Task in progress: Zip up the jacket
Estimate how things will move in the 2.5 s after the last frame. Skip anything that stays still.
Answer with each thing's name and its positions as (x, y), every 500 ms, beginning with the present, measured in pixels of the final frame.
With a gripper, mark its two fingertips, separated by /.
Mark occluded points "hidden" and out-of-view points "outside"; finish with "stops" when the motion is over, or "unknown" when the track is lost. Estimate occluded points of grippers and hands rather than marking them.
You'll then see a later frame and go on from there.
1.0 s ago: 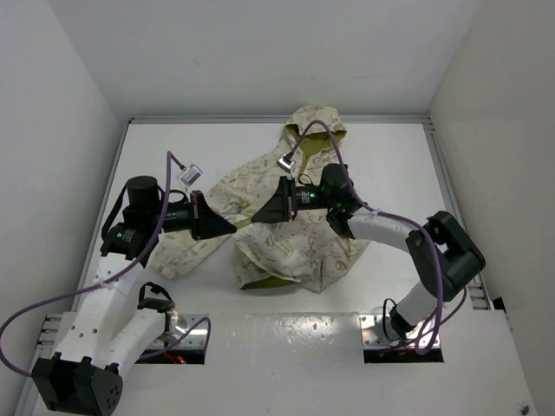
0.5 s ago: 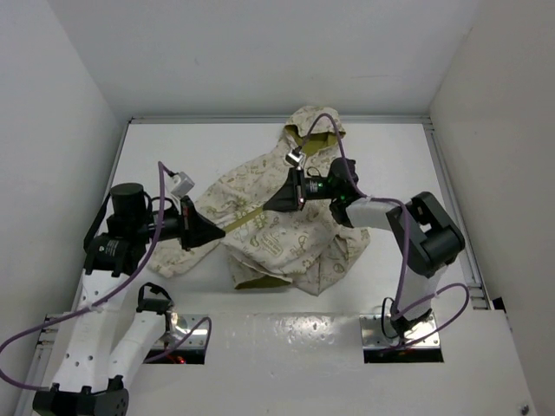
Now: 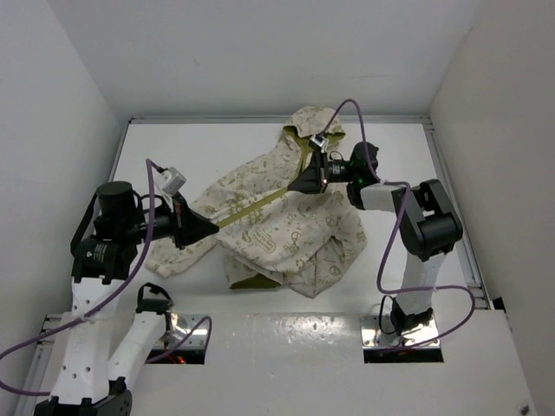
cream patterned hooded jacket: (274, 218) (282, 221) (293, 225) (294, 224) (286, 228) (282, 234)
robot's left gripper: (217, 227)/(217, 227) (214, 229)/(215, 229) (210, 227)/(210, 228) (207, 221)/(207, 221) (194, 215)/(211, 228) (180, 169)/(208, 175)
robot's right gripper: (289, 187)/(289, 188) (325, 174)/(325, 174) (362, 154)/(361, 154) (386, 145)/(386, 146) (431, 154)/(428, 158) (382, 135)/(377, 145)

